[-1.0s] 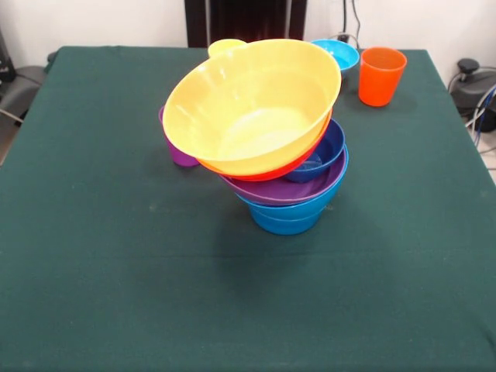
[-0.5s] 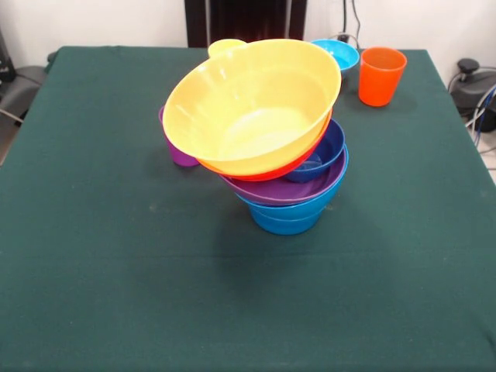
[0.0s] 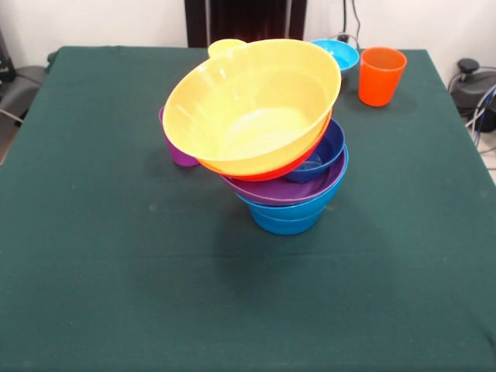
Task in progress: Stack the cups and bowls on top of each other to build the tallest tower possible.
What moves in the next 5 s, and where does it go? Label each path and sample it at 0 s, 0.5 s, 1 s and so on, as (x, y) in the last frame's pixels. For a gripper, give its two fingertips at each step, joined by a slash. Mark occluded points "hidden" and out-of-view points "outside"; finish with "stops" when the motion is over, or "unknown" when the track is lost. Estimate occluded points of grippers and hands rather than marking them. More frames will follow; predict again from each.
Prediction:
gripper: outside outside outside outside outside outside (265, 60)/(235, 56) (270, 103)/(243, 97) (267, 88)/(239, 83) (258, 22)/(227, 19) outside

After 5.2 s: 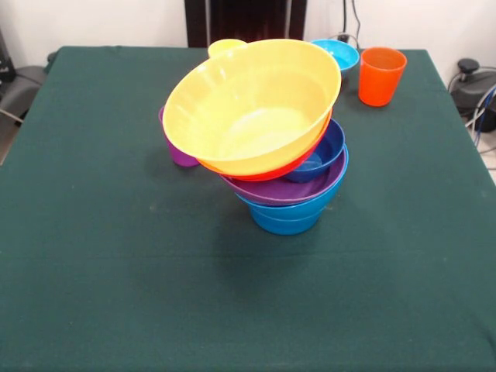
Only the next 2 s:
large yellow bowl: (252, 107) (252, 107) (250, 107) (240, 106) (252, 106)
red-orange bowl: (260, 130) (260, 130) (257, 130) (246, 129) (257, 131)
gripper: outside (425, 1)/outside (386, 68)/(351, 62) (360, 100)/(327, 92) (390, 64)/(355, 57)

